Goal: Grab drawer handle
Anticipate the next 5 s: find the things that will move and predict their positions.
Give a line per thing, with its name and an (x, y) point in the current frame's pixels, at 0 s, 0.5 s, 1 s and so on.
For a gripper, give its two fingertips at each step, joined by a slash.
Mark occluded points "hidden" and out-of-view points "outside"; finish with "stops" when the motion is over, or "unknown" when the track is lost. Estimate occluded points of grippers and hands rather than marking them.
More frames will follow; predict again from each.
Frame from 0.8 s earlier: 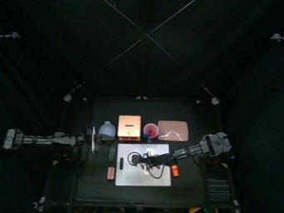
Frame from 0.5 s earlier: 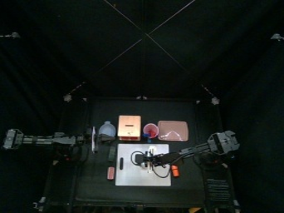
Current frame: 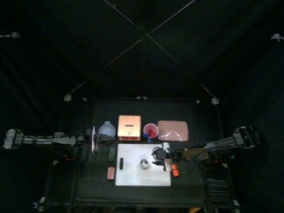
robot's left gripper: (114, 139)/(114, 139) (114, 142)/(114, 142) (114, 139)/(114, 139) (121, 135)/(121, 140) (118, 141)/(118, 146) (121, 145)/(121, 150) (121, 145)/(121, 150) (123, 145)/(124, 149) (126, 144)/(129, 148) (124, 142)/(129, 144) (126, 138)/(131, 138)
robot's right gripper: (153, 163)/(152, 153) (160, 158)/(159, 148) (159, 158)/(158, 148) (146, 161)/(144, 151) (132, 149)/(132, 148) (124, 135)/(124, 134) (122, 133)/(122, 132) stops

